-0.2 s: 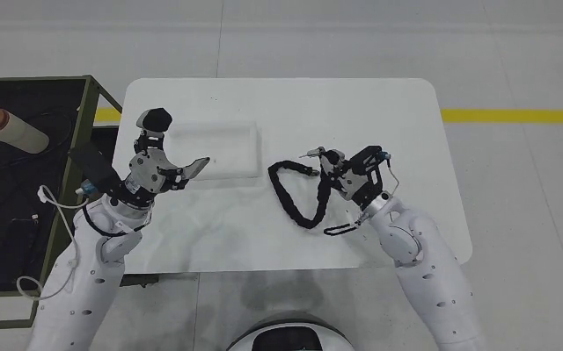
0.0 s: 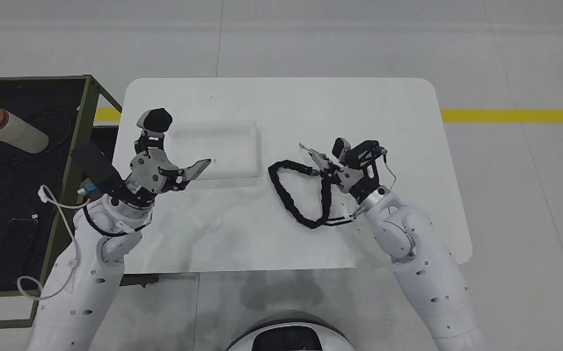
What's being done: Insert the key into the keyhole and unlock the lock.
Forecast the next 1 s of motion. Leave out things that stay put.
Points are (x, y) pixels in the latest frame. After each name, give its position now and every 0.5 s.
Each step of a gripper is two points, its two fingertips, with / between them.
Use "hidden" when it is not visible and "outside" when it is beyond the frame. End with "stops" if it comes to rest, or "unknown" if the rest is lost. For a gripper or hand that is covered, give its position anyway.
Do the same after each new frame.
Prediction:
robot's right gripper: (310, 157)/(335, 143) (308, 163)/(354, 136) (308, 163)/(354, 136)

